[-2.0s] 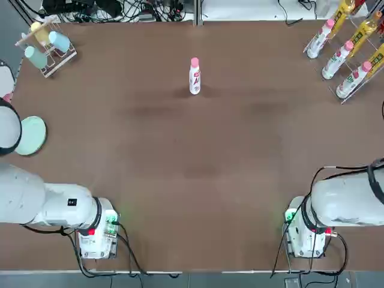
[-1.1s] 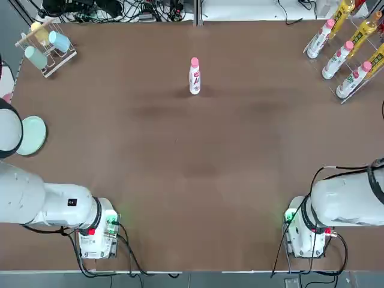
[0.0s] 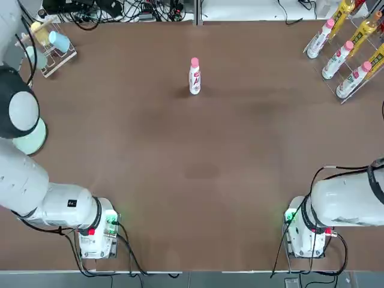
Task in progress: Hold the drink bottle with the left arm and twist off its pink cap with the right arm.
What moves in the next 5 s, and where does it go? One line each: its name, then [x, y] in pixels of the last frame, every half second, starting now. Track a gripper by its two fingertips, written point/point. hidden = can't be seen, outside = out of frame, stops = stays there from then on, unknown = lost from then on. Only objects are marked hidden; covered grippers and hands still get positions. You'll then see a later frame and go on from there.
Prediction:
left gripper: outside [138, 29]/[135, 14] [153, 40]/[150, 24] [165, 56]/[163, 41] [175, 66]/[172, 50] [183, 72]/[180, 56] [187, 79]/[184, 62] [188, 81]/[185, 65] [188, 83]/[185, 66] [188, 85]/[185, 68] [191, 87]/[188, 70]
right gripper: outside outside outside outside outside [325, 8]/[346, 4] [308, 17]/[327, 13] [278, 27]/[297, 23] [242, 38]/[261, 35] [206, 48]/[225, 50] [193, 55]/[211, 59]

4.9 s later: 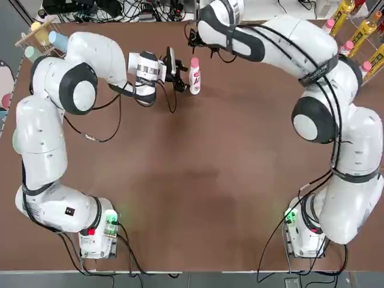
left gripper: [190, 87]/[187, 70] [194, 88]/[191, 71] [194, 89]/[191, 71] [196, 89]/[193, 72] [196, 91]/[194, 73] [197, 91]/[195, 75] [197, 90]/[195, 76] stops
right gripper: [193, 54]/[211, 58] [190, 58]/[208, 61] [188, 60]/[205, 63] [188, 62]/[204, 64] [188, 62]/[203, 65] [189, 62]/[202, 65] [190, 62]/[201, 64] stops

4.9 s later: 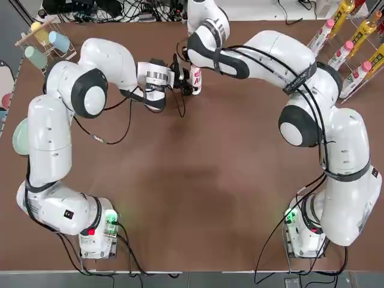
right gripper: [191, 62]/[200, 62] [191, 64]/[199, 61] [192, 65]/[199, 60] [192, 65]/[198, 60] [193, 65]/[198, 59] [194, 65]/[197, 58] [195, 65]/[196, 58] [196, 64]/[195, 57] [198, 63]/[194, 57] stops

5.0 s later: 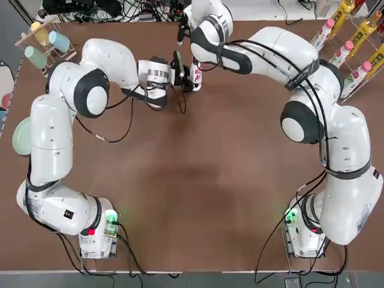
right gripper: [199, 61]/[193, 56] [200, 61]/[193, 56] [200, 60]/[192, 56] [201, 60]/[191, 55] [203, 59]/[191, 53] [205, 52]/[195, 55] [203, 49]/[198, 56] [197, 50]/[202, 54] [191, 52]/[205, 53] [189, 54]/[205, 55] [189, 57]/[203, 57]

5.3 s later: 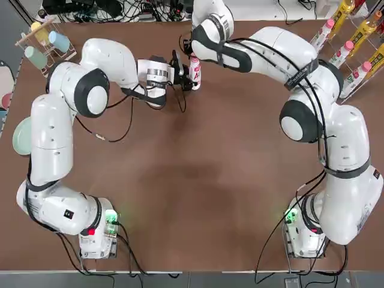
right gripper: [189, 58]/[202, 58] [191, 56]/[200, 58] [191, 56]/[200, 58] [191, 57]/[200, 57] [191, 57]/[199, 56] [191, 58]/[199, 55] [191, 58]/[199, 55] [192, 58]/[199, 54] [192, 58]/[199, 54] [192, 57]/[200, 53] [196, 53]/[203, 49]

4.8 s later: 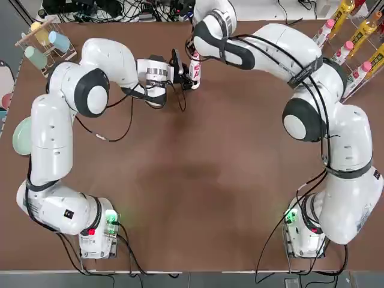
pink bottle cap: [197, 53] [204, 48] [224, 56] [224, 80] [225, 86] [225, 87] [224, 89] stops
left gripper: [197, 83]/[194, 71] [196, 82]/[194, 71] [196, 82]/[193, 71] [196, 82]/[193, 71] [196, 82]/[193, 71] [191, 79]/[188, 66] [186, 75]/[182, 61] [182, 71]/[177, 56] [168, 53]/[164, 42] [160, 42]/[156, 35] [159, 40]/[157, 36]
right gripper: [193, 55]/[200, 52] [200, 50]/[208, 46] [220, 58]/[227, 53] [221, 82]/[228, 77] [221, 88]/[229, 83] [222, 82]/[231, 76] [223, 77]/[233, 68] [224, 71]/[236, 61] [242, 55]/[257, 47] [272, 33]/[291, 29] [301, 14]/[323, 13]

